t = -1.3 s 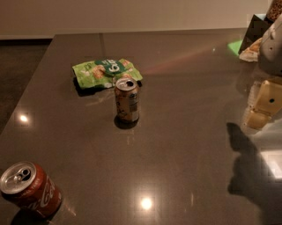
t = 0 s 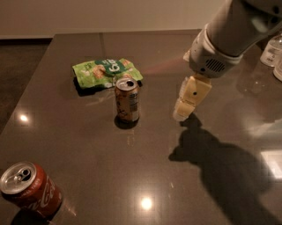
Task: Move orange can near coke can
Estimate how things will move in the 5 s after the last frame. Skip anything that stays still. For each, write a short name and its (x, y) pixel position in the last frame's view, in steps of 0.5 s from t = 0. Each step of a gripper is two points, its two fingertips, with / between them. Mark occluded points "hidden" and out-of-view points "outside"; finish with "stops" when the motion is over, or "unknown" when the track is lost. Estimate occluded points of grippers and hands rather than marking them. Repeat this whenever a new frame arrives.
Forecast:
orange can: (127, 100) (127, 100) (127, 100) (127, 100) (126, 99) (124, 98) (119, 100) (105, 115) (80, 134) (63, 153) (58, 162)
robot gripper: (178, 118)/(185, 58) (158, 117)/(167, 60) (138, 115)/(148, 62) (130, 113)/(139, 64) (125, 109)/(131, 69) (121, 103)/(124, 76) (116, 103)/(116, 79) (104, 120)/(101, 90) (79, 143)/(73, 106) (62, 166)/(51, 124) (56, 175)/(43, 134)

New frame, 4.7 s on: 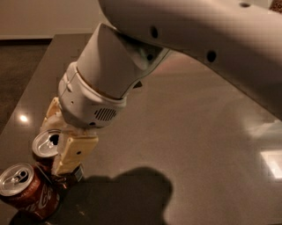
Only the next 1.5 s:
robot gripper: (56, 173)/(44, 130) (58, 175)/(45, 135) (61, 173)/(48, 136) (61, 171)/(49, 135)

